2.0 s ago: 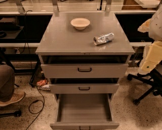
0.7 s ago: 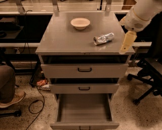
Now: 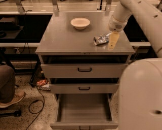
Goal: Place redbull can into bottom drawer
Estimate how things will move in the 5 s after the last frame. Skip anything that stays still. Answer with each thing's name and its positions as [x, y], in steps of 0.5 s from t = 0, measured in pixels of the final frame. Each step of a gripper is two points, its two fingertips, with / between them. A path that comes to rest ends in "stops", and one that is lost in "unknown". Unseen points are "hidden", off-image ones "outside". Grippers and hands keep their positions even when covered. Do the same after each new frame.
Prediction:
silver redbull can: [104, 39] [104, 39] [104, 39] [104, 39] [104, 41] [106, 43] [106, 47] [102, 56] [98, 65] [93, 76] [89, 90]
robot gripper with yellow fingers: [110, 50]/[109, 28] [105, 49]/[102, 32] [103, 46]/[101, 34] [102, 45]/[101, 36] [103, 45]/[102, 38] [104, 48]/[103, 41] [105, 52]/[103, 44] [100, 61]/[98, 53] [95, 69]/[94, 62] [90, 79]/[90, 73] [86, 93]/[86, 87]

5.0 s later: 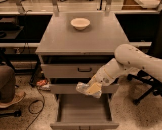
silver redbull can: [89, 90] [90, 91] [94, 101] [97, 109] [97, 108] [96, 108] [95, 107] [94, 107] [93, 107] stops
robot gripper with yellow fingers: [86, 93]/[86, 87] [87, 94]/[87, 88] [90, 103]/[91, 97] [93, 110]/[95, 105] [93, 109]/[94, 104] [92, 108]/[94, 104] [92, 107]/[94, 104] [91, 107]/[93, 104] [90, 107]/[92, 104] stops

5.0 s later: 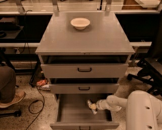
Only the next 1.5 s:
silver redbull can: [92, 107] [93, 108] [95, 111] [97, 113]
robot gripper with yellow fingers: [89, 107]/[91, 104] [90, 107]/[92, 105] [90, 108]/[93, 107] [90, 109]/[94, 108]

